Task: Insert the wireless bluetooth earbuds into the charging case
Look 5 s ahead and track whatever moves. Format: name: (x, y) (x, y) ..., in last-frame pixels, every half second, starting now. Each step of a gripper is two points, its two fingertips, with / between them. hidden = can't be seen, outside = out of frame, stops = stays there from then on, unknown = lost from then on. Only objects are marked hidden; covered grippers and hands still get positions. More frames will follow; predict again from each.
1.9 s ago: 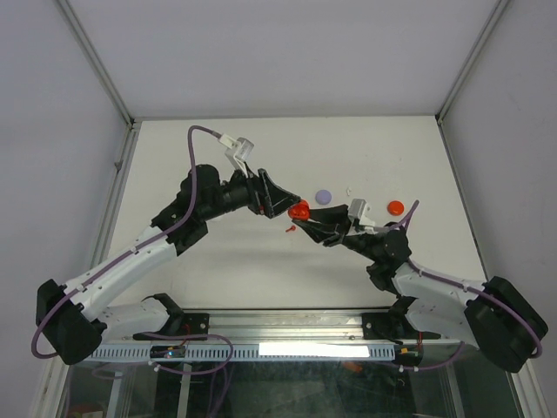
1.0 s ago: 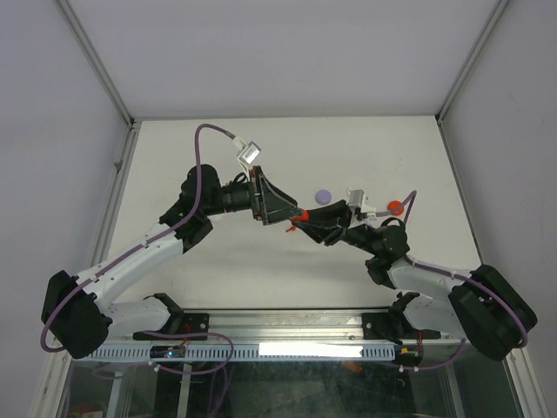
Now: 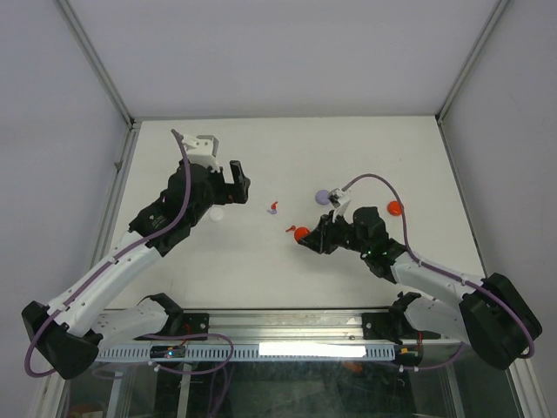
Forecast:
red round charging case: (302, 234) (306, 259) stops
white round charging case: (216, 214) (216, 214) (216, 214) (216, 214) (216, 214) (216, 214) (223, 218) (242, 216) (262, 211) (271, 209) (273, 209)
robot's left gripper: (216, 179)/(248, 180) (198, 188)/(231, 187) (190, 194)/(222, 191) (194, 201)/(225, 195) (196, 217)/(223, 207) (207, 217)/(228, 210) (214, 217)/(227, 210) (236, 217)/(246, 208) (260, 216)/(268, 204) (267, 214)/(273, 201) (269, 212)/(275, 199)
robot's right gripper: (299, 240)/(302, 238) (302, 265)/(306, 264) (303, 259)/(315, 259) (311, 246)/(332, 243) (317, 237)/(339, 232) (317, 239)/(339, 232) (310, 239)/(329, 231) (295, 231)/(311, 222) (283, 221)/(297, 213) (276, 216)/(286, 211) (272, 211)/(278, 208)

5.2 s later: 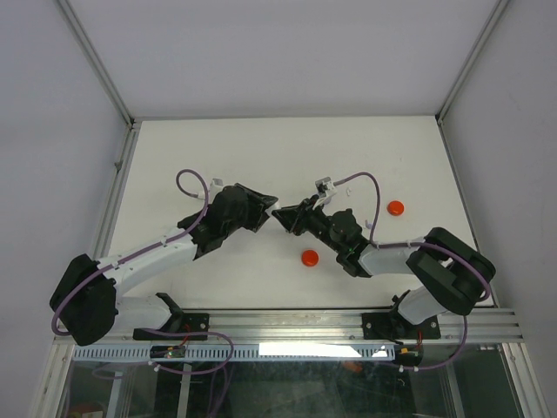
white round charging case: (273, 208) (277, 205) (282, 202) (285, 211) (286, 221) (286, 232) (285, 235) (285, 236) (285, 237) (284, 236) (282, 234)
robot's left gripper: (270, 212)/(275, 200) (261, 215)/(273, 194) (242, 204)/(265, 197) (254, 203)/(275, 225) (275, 210)/(284, 240) (284, 227)/(286, 246) (286, 232)/(287, 243) (288, 238)/(289, 243) (286, 237)/(287, 243) (280, 235)/(281, 240) (279, 232)/(280, 238)
robot's right gripper: (273, 210)/(277, 209) (274, 211)/(278, 209) (285, 205)/(288, 201) (291, 215)/(293, 210) (291, 228)/(292, 223) (291, 235)/(292, 230) (292, 239)/(292, 234) (293, 241)/(294, 235) (292, 240)/(292, 226) (293, 245)/(293, 225) (286, 240)/(286, 226)

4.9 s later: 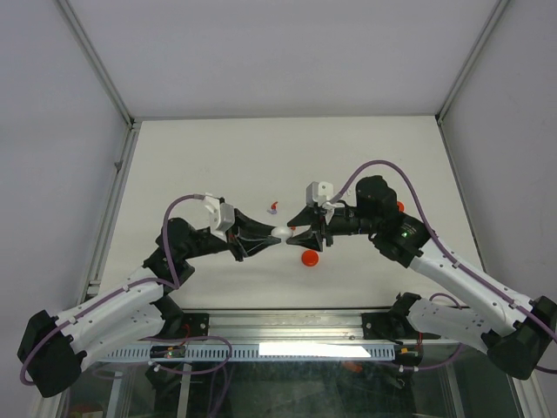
white round charging case: (282, 233) (280, 234) (279, 236) (277, 235) (277, 235) (277, 236) (277, 236) (274, 235) (269, 232) (265, 229) (262, 227)
robot's left gripper: (279, 232)/(281, 237) (279, 234)/(280, 239) (277, 233)/(279, 244) (278, 232)/(280, 243) (279, 234)/(280, 241) (279, 235)/(280, 242) (278, 237)/(279, 243) (276, 236)/(278, 242) (268, 236)/(270, 242) (264, 232)/(267, 237) (261, 230)/(265, 234)
robot's right gripper: (286, 241)/(287, 226) (284, 240)/(284, 233) (284, 239)/(284, 233) (282, 239)/(281, 233) (281, 240)/(281, 232) (280, 238)/(280, 225) (281, 233)/(282, 220) (280, 227)/(284, 212) (304, 196)/(318, 186) (339, 192)/(355, 190) (346, 185)/(357, 185)

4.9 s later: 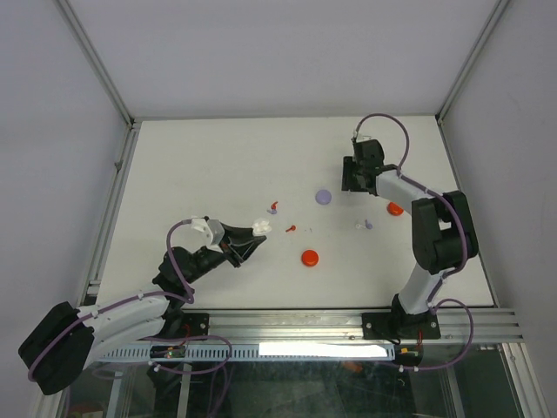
white earbud: (349, 191) (349, 191) (349, 192) hidden hidden (332, 232) (331, 232) (330, 233) hidden hidden hidden
robot's right gripper: (346, 186)/(358, 186) (346, 187)/(355, 187) (347, 190)/(350, 191) (333, 223)/(337, 223) (328, 233)/(337, 231) (327, 231)/(336, 229) (328, 231)/(334, 230) (327, 232)/(331, 231) (314, 202)/(318, 201) (294, 193)/(297, 191) (277, 217)/(278, 214)

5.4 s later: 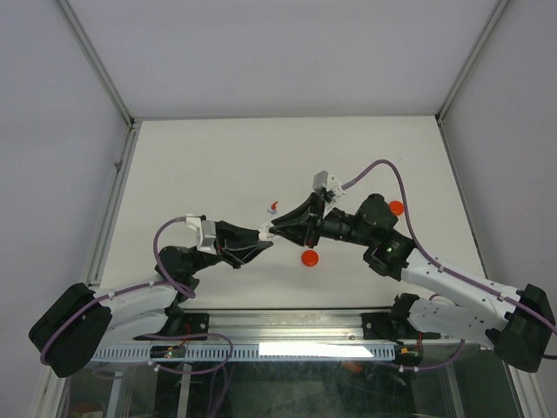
robot's left gripper: (271, 234)/(272, 240) (270, 234)/(272, 240) (270, 234)/(271, 240) (269, 233)/(270, 239) (268, 234)/(270, 240) (267, 233)/(268, 239) (268, 234)/(270, 240) (269, 234)/(271, 240) (270, 236)/(271, 242) (273, 242)/(274, 248) (276, 247)/(277, 253)
robot's right gripper: (270, 227)/(271, 223) (265, 229)/(266, 225) (264, 230)/(265, 226) (265, 230)/(266, 226) (265, 231)/(266, 227) (264, 235)/(267, 225) (268, 222)/(274, 213) (271, 235)/(276, 230) (269, 236)/(273, 232) (268, 241)/(271, 237) (266, 248)/(268, 242)

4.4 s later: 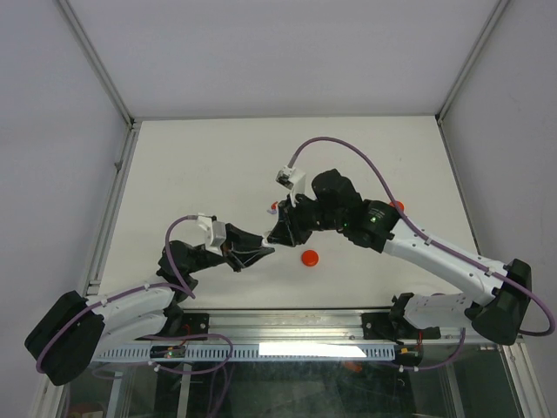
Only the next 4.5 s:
white round charging case: (269, 239) hidden hidden hidden hidden (264, 231) stops
robot's left gripper: (273, 241)/(274, 247) (276, 247)/(277, 253) (277, 246)/(277, 252) (276, 240)/(277, 246) (271, 236)/(273, 242) (265, 233)/(267, 239) (258, 231)/(260, 237) (260, 235)/(263, 239) stops
robot's right gripper: (268, 240)/(271, 236) (266, 247)/(269, 242) (265, 248)/(268, 240) (267, 239)/(270, 234) (267, 235)/(271, 229) (276, 225)/(286, 216) (327, 218)/(341, 215) (346, 218)/(362, 219) (344, 224)/(362, 225) (350, 226)/(363, 227)

